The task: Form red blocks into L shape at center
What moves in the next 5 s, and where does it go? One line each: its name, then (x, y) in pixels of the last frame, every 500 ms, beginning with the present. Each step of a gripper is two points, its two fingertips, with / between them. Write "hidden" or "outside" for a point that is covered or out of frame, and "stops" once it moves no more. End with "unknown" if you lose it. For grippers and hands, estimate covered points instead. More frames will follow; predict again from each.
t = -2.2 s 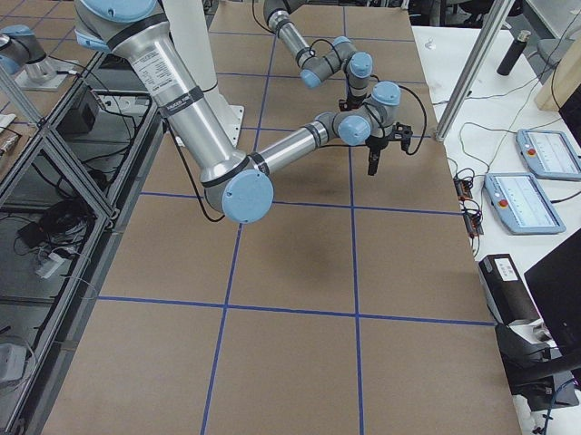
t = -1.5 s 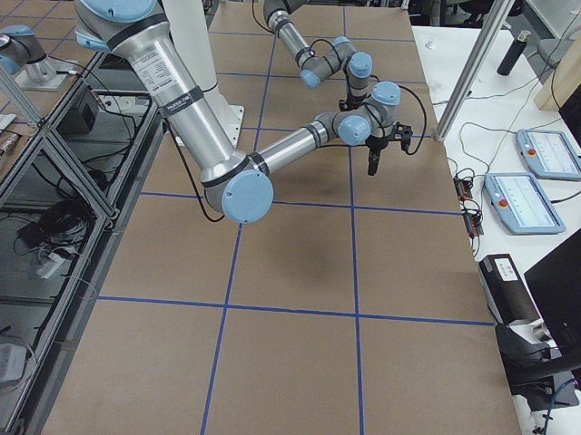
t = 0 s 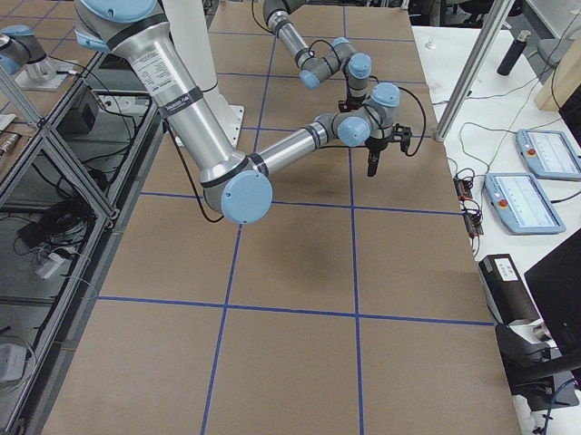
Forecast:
robot's left gripper: (348, 118)/(359, 119) (350, 118)/(361, 119) (350, 118)/(361, 119) (350, 119)/(361, 119) (347, 118)/(363, 119) (345, 118)/(364, 118) (345, 106)/(365, 109) (345, 79)/(362, 86) (356, 42)/(367, 53) (361, 14)/(366, 25) outside/(357, 3)
robot's right gripper: (372, 156)/(371, 175) (372, 157)/(371, 176) (372, 157)/(371, 176) (372, 158)/(371, 176) (372, 158)/(371, 177) (372, 158)/(371, 177) (374, 157)/(373, 176) (380, 162)/(378, 182) (396, 180)/(397, 202) (409, 226)/(417, 254) (395, 269)/(406, 301)

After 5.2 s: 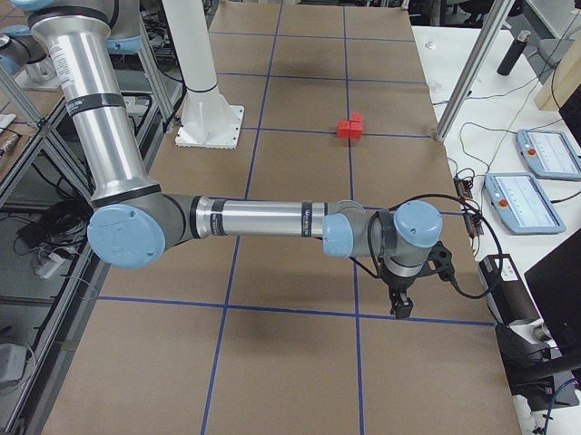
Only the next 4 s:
robot's left gripper: outside/(352, 3) outside/(341, 5) outside/(336, 2) outside stops
robot's right gripper: (383, 278)/(394, 312) (357, 301)/(367, 335) (365, 279)/(370, 312) (358, 278)/(360, 311) (348, 280)/(349, 314) (341, 285)/(343, 319) (333, 287)/(333, 321) stops

